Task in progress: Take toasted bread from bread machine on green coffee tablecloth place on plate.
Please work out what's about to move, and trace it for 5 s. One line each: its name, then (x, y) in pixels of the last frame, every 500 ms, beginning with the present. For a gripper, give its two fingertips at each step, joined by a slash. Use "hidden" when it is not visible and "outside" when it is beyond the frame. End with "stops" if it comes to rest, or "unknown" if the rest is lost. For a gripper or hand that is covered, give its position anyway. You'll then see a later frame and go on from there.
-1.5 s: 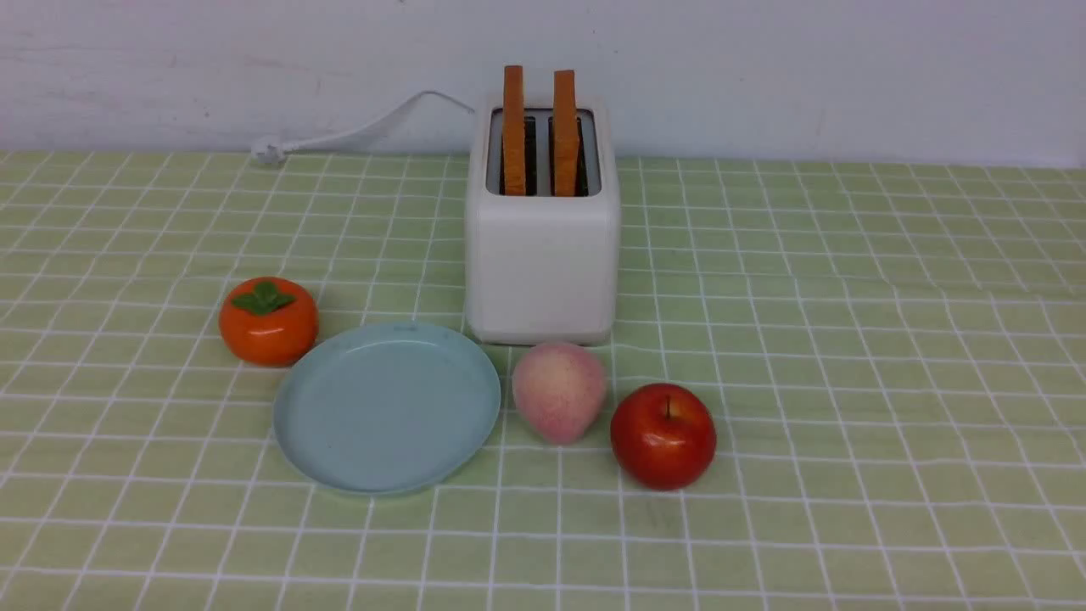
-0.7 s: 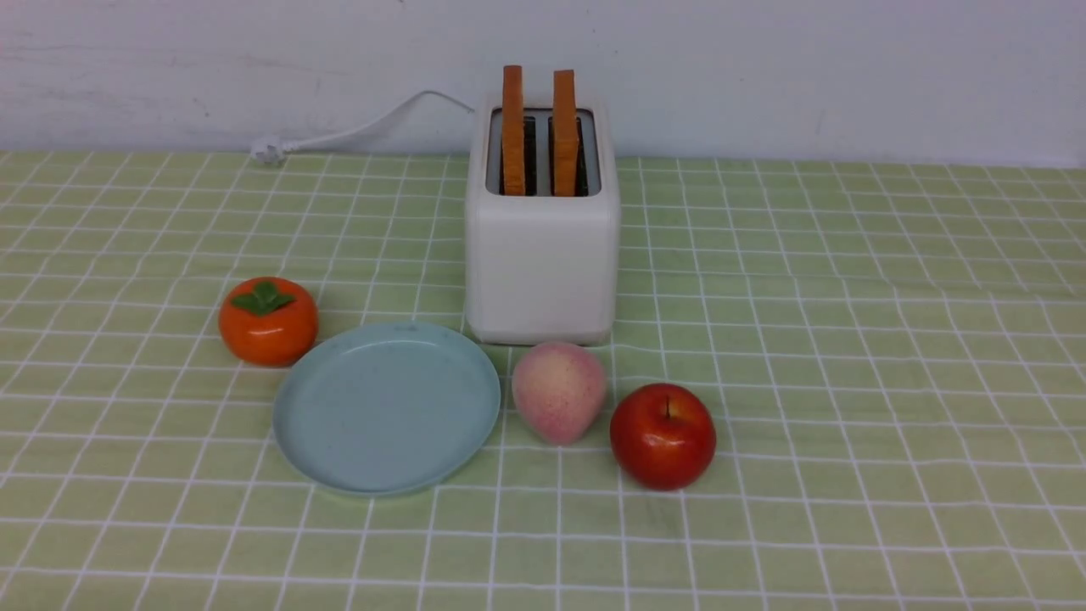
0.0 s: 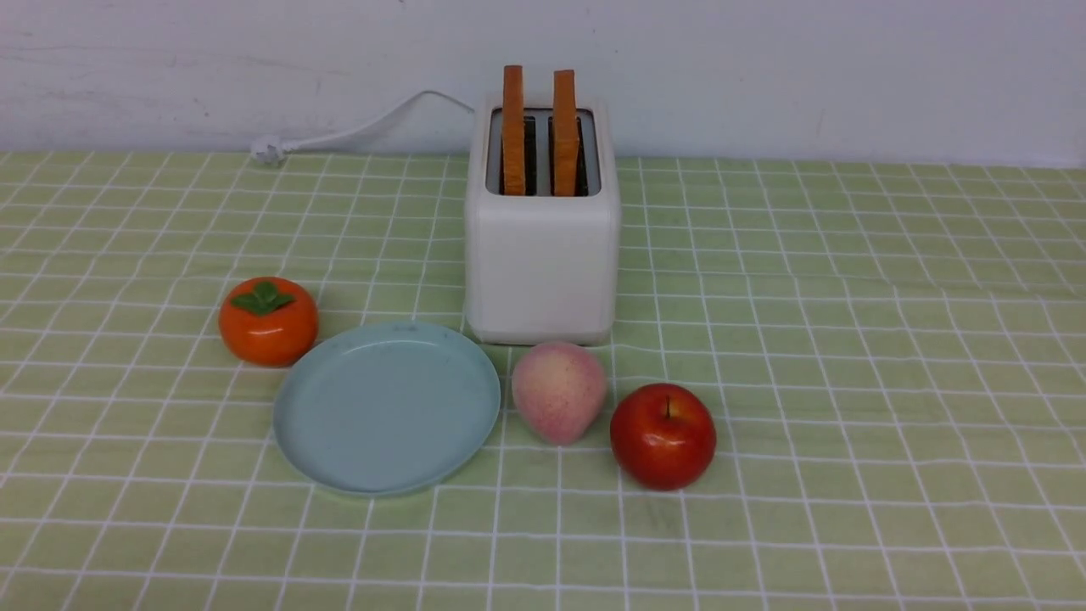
toasted bread slice: (514, 148) (514, 148) (514, 148) (514, 148) (512, 147) (507, 144) (507, 124) (484, 83) (383, 288) (417, 355) (416, 346)
robot's left gripper: outside outside (333, 201)/(334, 201) (458, 147)/(522, 147) (475, 132)/(540, 136) (480, 135)/(530, 136) (505, 141)/(512, 141) outside (311, 233)/(320, 232) (393, 298)/(400, 297) (385, 301)/(395, 298)
robot's right gripper: outside outside outside outside outside outside (1084, 454)/outside (1081, 458)/(1084, 456) (1057, 512)/(1057, 511) (1044, 556)/(1045, 554) outside

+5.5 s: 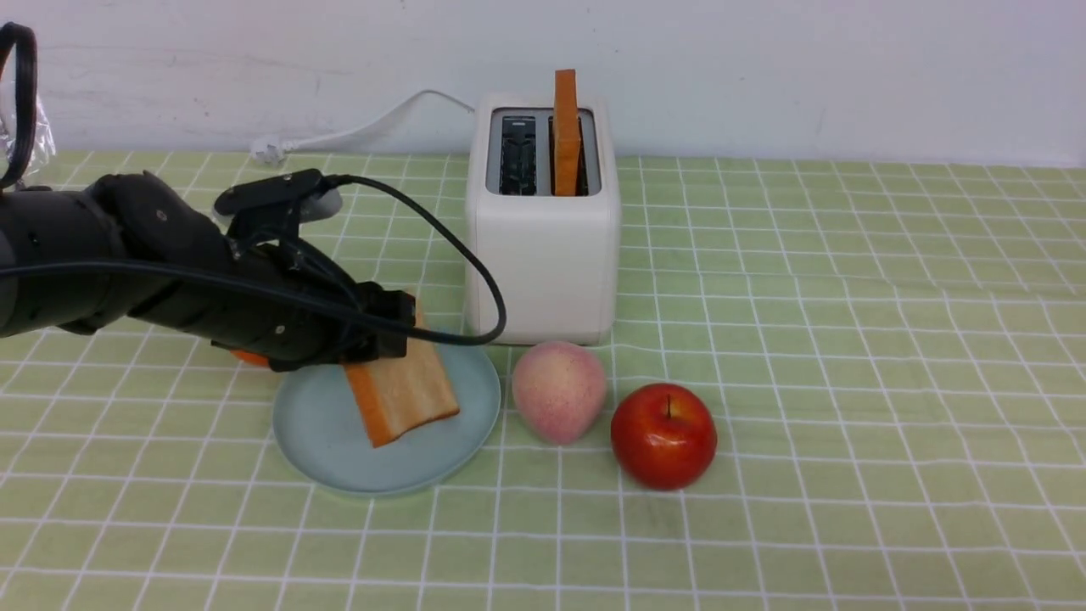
toasted bread slice: (399, 370) (389, 381) (363, 396) (353, 404) stops
toasted bread slice: (565, 149) (565, 149) (565, 149) (565, 149) (565, 149) (565, 149) (568, 145) (545, 154) (430, 297) (426, 330) (417, 359)
robot's left gripper: (361, 346)/(404, 341) (342, 386)/(369, 384) (298, 394)/(373, 388) (182, 288)/(248, 283) outside (10, 570)/(10, 570) (4, 562)/(4, 562) (3, 562)/(3, 562) outside (61, 599)/(61, 599) (60, 597)/(61, 597)
robot's right gripper: outside outside outside outside (752, 368)/(756, 367) (571, 129)/(619, 124) (558, 151)/(602, 138) (570, 82)/(586, 78) (430, 259)/(447, 246) (412, 308)/(422, 293) (388, 346)/(448, 286)

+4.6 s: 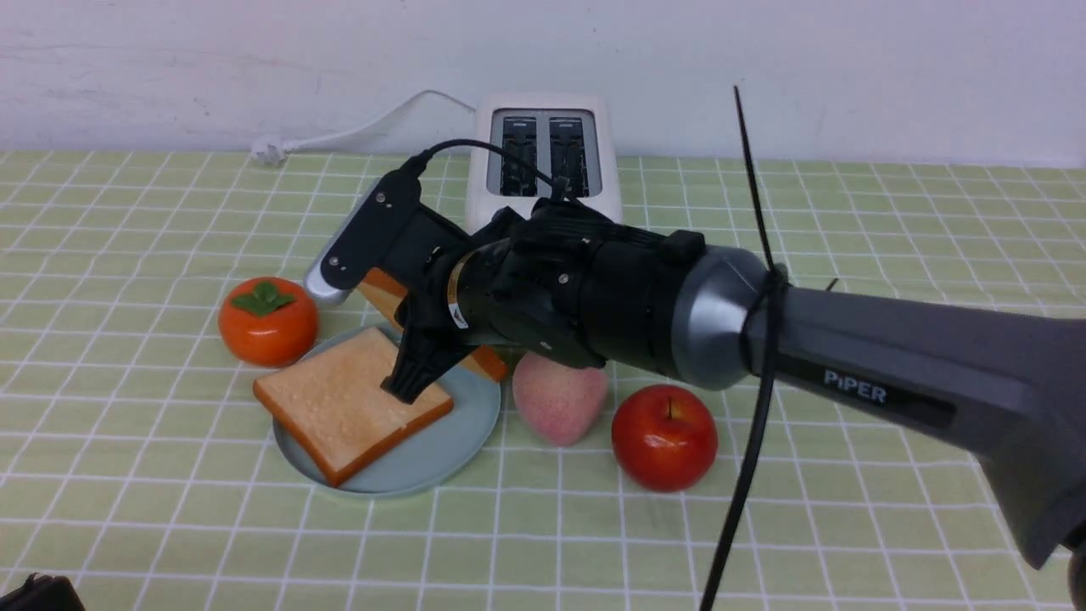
toasted bread slice: (431, 331) (414, 366) (397, 401) stops
robot's left gripper: (61, 598)/(61, 598) (60, 597)/(61, 597) (64, 597)/(64, 597) (64, 602)/(64, 602) (64, 604)/(66, 604) (64, 606)/(68, 607) (64, 606)/(69, 607) (64, 607)/(70, 608) (62, 607)/(71, 609) (56, 604)/(67, 607) outside
robot's right gripper: (414, 313)/(427, 294) (371, 357)/(434, 292) (479, 298)/(509, 266) (913, 502)/(913, 502) outside outside outside outside outside stops

